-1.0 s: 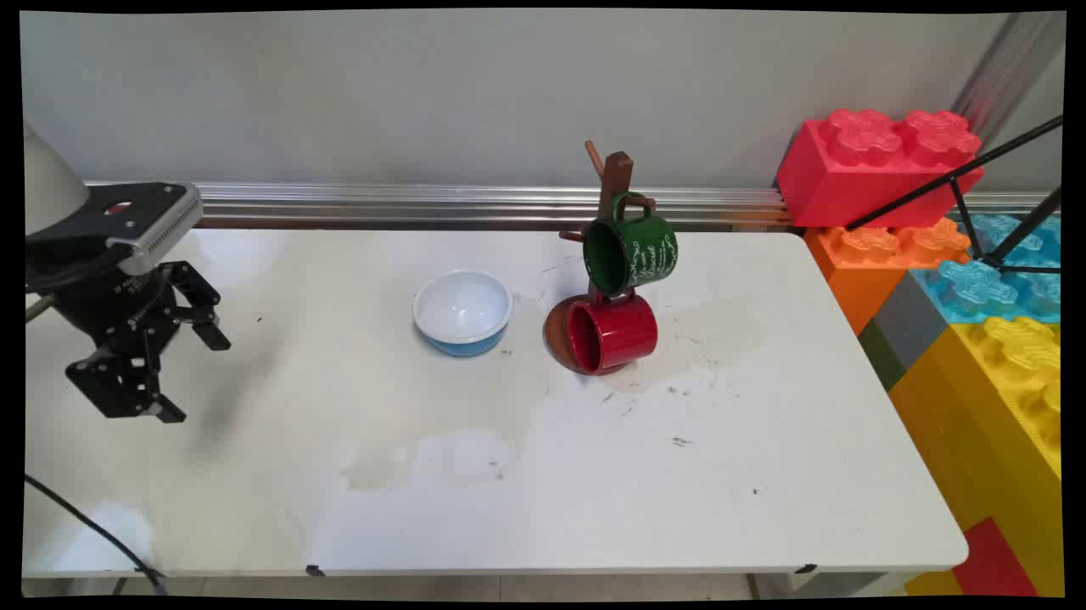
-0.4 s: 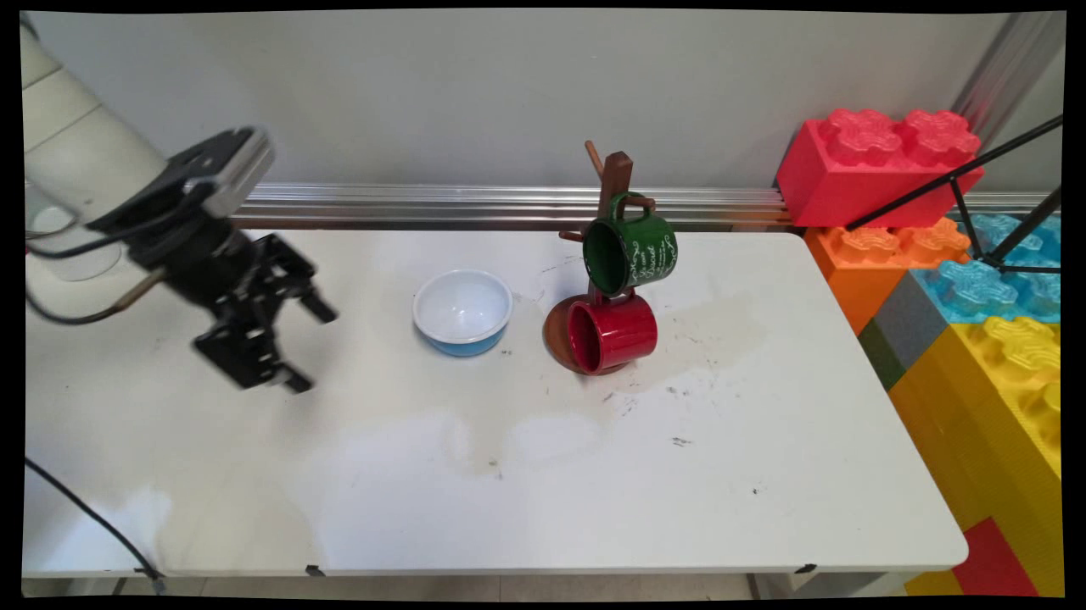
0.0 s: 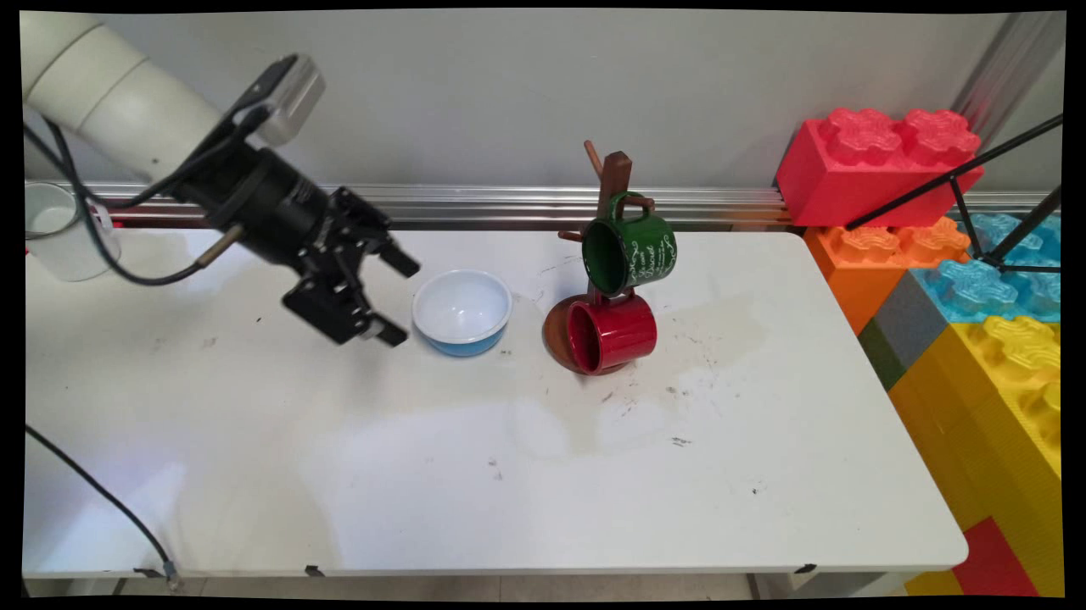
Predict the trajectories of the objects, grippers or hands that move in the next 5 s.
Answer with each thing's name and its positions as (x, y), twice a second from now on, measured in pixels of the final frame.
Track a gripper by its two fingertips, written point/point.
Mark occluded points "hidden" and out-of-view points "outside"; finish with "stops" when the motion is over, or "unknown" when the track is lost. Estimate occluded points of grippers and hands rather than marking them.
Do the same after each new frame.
black robot gripper: (401, 339)/(414, 269) (444, 316)/(451, 248) (509, 314)/(498, 252) (568, 313)/(544, 258) (623, 305)/(594, 259) (646, 300)/(617, 256) (662, 293)/(631, 252) (674, 286)/(643, 247) (679, 277)/(646, 246) (661, 268)/(648, 254) (649, 266)/(641, 256)

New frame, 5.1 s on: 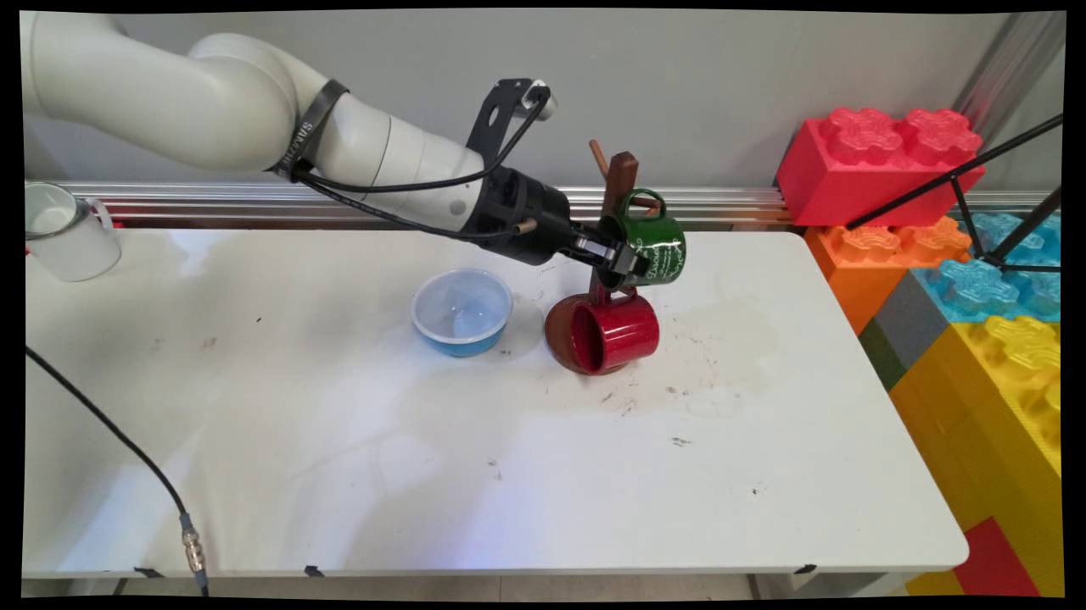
green mug with white lettering: (643, 247) (653, 251) (667, 258) (684, 273) (676, 293) (651, 314) (625, 339) (610, 371) (602, 397) (598, 414) (594, 430)
black robot gripper: (646, 266)/(638, 256) (656, 268)/(648, 258) (670, 273)/(661, 263) (688, 283)/(678, 272) (682, 301)/(673, 289) (652, 326)/(648, 313) (621, 356)/(620, 340) (600, 392)/(602, 374) (592, 421)/(595, 401) (592, 439)/(594, 419) (592, 453)/(593, 434)

